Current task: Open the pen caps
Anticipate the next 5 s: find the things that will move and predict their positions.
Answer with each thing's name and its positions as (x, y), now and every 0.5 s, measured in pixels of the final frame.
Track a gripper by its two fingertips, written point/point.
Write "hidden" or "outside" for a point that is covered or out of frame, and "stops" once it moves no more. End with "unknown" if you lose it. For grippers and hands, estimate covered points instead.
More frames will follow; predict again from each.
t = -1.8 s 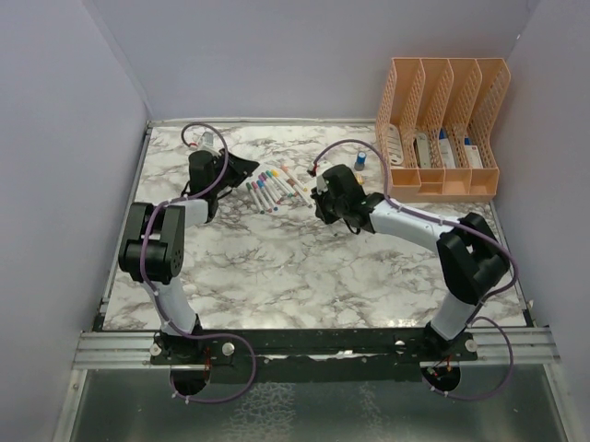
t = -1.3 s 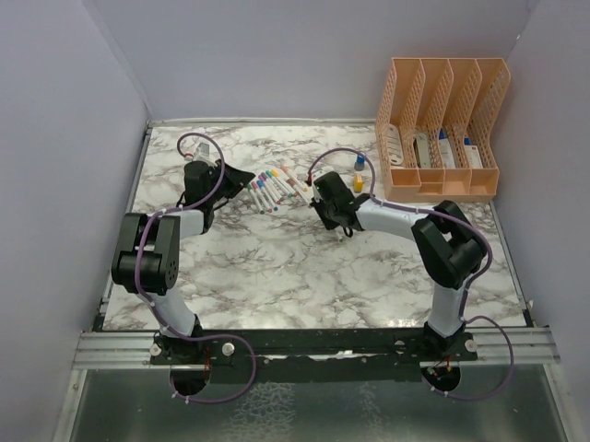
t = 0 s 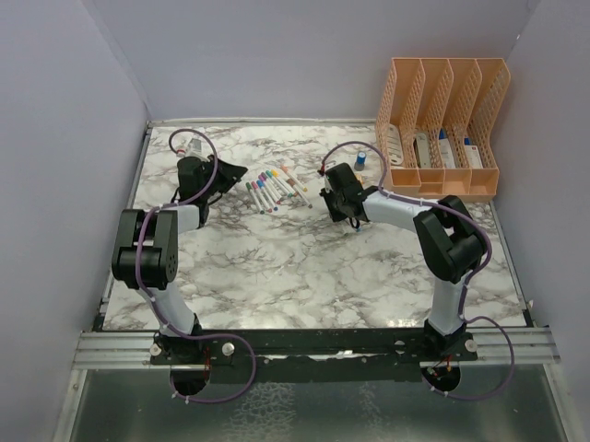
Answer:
robot's left gripper: (244, 170)/(245, 169) (234, 167)/(235, 165) (228, 176)/(231, 173) (217, 184)/(225, 177) (214, 182)/(229, 164) (215, 183)/(229, 166) (216, 183)/(229, 166) (228, 185)/(242, 168) (261, 183)/(276, 169) (277, 185)/(290, 174) (284, 179)/(291, 173)
robot's right gripper: (332, 215)/(335, 213) (327, 215)/(338, 210) (318, 202)/(336, 194) (308, 192)/(325, 184) (302, 199)/(317, 192) (299, 203)/(309, 198) (303, 201)/(305, 200) (308, 203)/(309, 202) (309, 193)/(310, 192) (299, 203)/(300, 202) (294, 203)/(295, 202)

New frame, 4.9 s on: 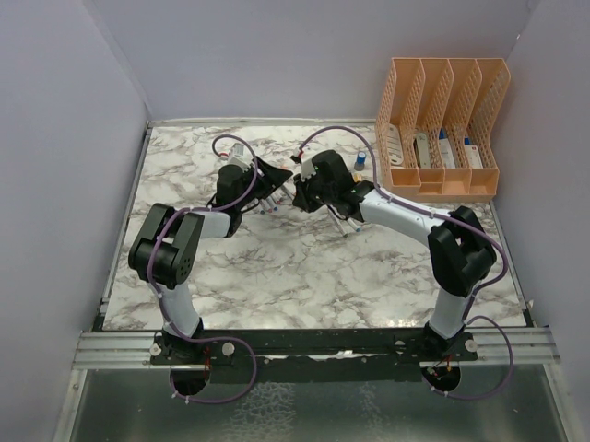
white marker with brownish tip: (292, 192) (295, 195) (297, 198) (299, 200) (301, 201) (304, 204) (317, 219) hidden hidden hidden hidden
robot's left gripper: (283, 180)/(291, 173) (289, 175)/(290, 174) (292, 176)/(293, 175) (299, 180)/(301, 179) (301, 180)/(302, 178) (299, 176)/(301, 175) (264, 149)/(265, 148) (237, 175)/(239, 173) (226, 188)/(228, 187) (219, 195)/(226, 189) (207, 191)/(222, 179)
robot's right gripper: (294, 202)/(296, 202) (294, 202)/(295, 202) (289, 204)/(299, 197) (288, 198)/(296, 193) (293, 195)/(295, 194) (294, 194)/(296, 193) (308, 211)/(310, 210) (317, 212)/(319, 211) (321, 217)/(323, 216) (320, 219)/(322, 218) (316, 216)/(330, 209)

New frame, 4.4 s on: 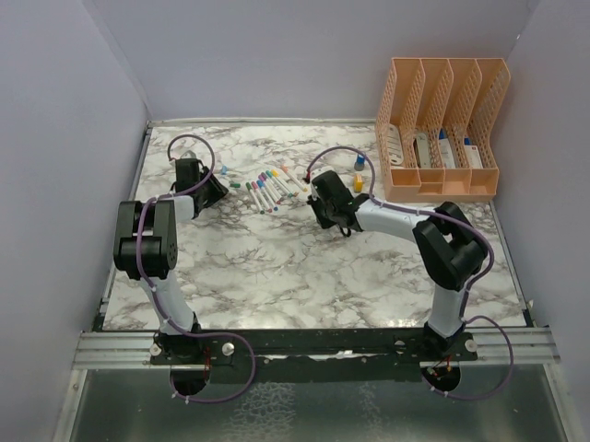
white marker with orange tip: (294, 179) (294, 179) (294, 179) (294, 179) (294, 179) (299, 178) (303, 178) (306, 180) (301, 189) stops
peach pen cap: (285, 168) (285, 168) (285, 168) (285, 168) (285, 168) (290, 167) (295, 166) (297, 168) (290, 178) (290, 178) hidden
robot's left gripper: (220, 195)/(226, 190) (209, 195)/(223, 183) (206, 186)/(223, 171) (208, 181)/(224, 166) (208, 180)/(224, 165) (209, 179)/(224, 165) (225, 182)/(241, 168) (258, 174)/(271, 160) (280, 178)/(292, 166) (288, 175)/(296, 167) (292, 170)/(294, 168)
robot's right gripper: (320, 219)/(322, 218) (318, 217)/(329, 211) (302, 188)/(317, 181) (297, 178)/(310, 172) (294, 183)/(306, 176) (295, 182)/(300, 180) (302, 184)/(303, 184) (308, 185)/(309, 184) (301, 193)/(302, 193) stops

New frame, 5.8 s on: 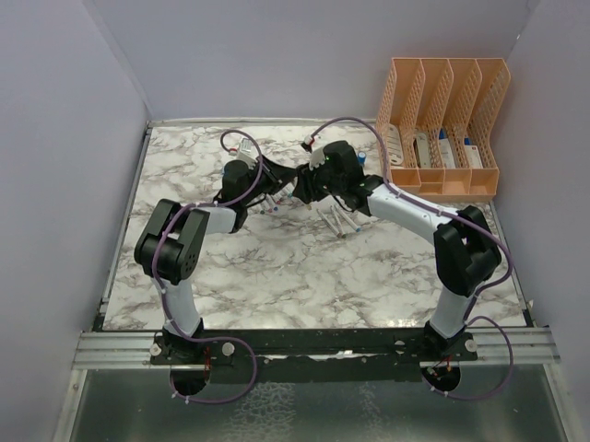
white marker with orange tip: (301, 192) (307, 196) (313, 201) (326, 219) (327, 225) (328, 232) stops
robot's left gripper: (297, 173)/(299, 171) (304, 176)/(305, 174) (304, 175)/(305, 174) (281, 141)/(282, 139) (263, 173)/(265, 171) (243, 184)/(244, 182) (233, 194)/(234, 192) (231, 197)/(234, 194) (224, 194)/(228, 188) (218, 179)/(222, 173) (217, 178)/(221, 172)
robot's right gripper: (293, 193)/(303, 188) (292, 192)/(300, 188) (297, 189)/(299, 188) (314, 216)/(315, 215) (320, 229)/(321, 228) (318, 227)/(321, 226) (309, 218)/(321, 212) (290, 189)/(304, 181) (283, 181)/(297, 173) stops

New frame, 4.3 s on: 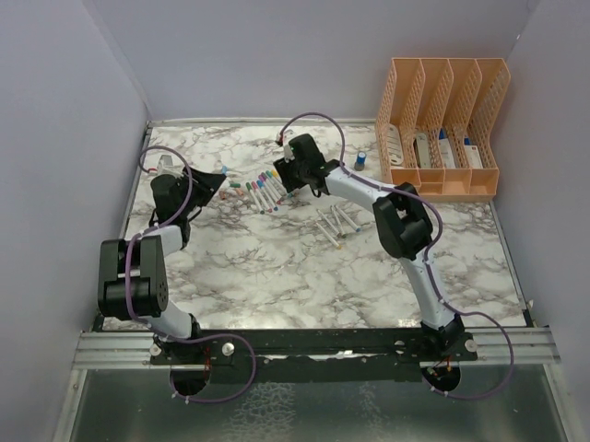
white marker with yellow tip: (285, 183) (285, 183) (286, 183) (290, 182) (298, 184) (298, 180) (293, 186) (292, 187) (293, 188) (296, 191) (301, 194)
yellow pen cap: (275, 173) (275, 173) (276, 173) (281, 171) (289, 173) (288, 168) (283, 173) (281, 175) hidden hidden hidden
robot's left gripper: (220, 182)/(224, 176) (217, 178)/(221, 172) (216, 178)/(220, 172) (217, 178)/(221, 172) (243, 183)/(252, 169) (271, 175)/(279, 160) (280, 172)/(285, 162) (285, 168)/(287, 163) (287, 169)/(288, 167) (290, 170)/(291, 168) (298, 173)/(298, 172)
robot's right gripper: (284, 184)/(297, 176) (283, 183)/(296, 175) (285, 184)/(295, 178) (289, 182)/(290, 182) (299, 185)/(300, 184) (298, 184)/(299, 184) (292, 187)/(293, 187) (291, 188)/(292, 188) stops

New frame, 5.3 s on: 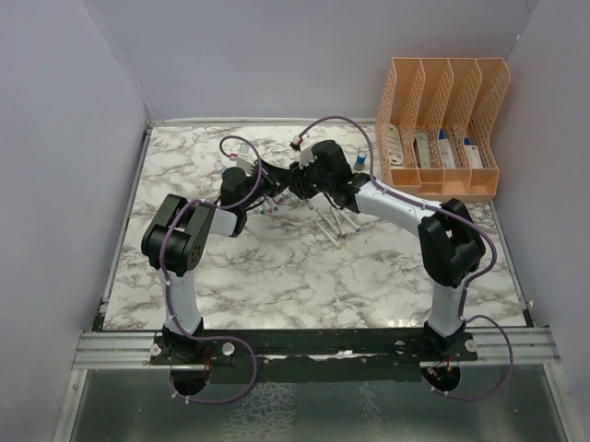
white marker with yellow tip: (302, 195) (311, 201) (320, 216) (324, 230) (324, 236) (321, 238) stops
robot's left gripper: (298, 174)/(299, 172) (297, 171)/(298, 170) (263, 141)/(264, 140) (251, 172)/(252, 170) (244, 192)/(245, 190) (241, 199)/(242, 198) (234, 208)/(236, 206) (227, 207)/(233, 200) (215, 194)/(223, 186) stops
robot's right gripper: (289, 189)/(293, 186) (291, 186)/(294, 185) (306, 207)/(309, 206) (313, 226)/(315, 224) (312, 232)/(314, 230) (309, 232)/(316, 228) (284, 199)/(297, 191) (275, 188)/(288, 180) stops

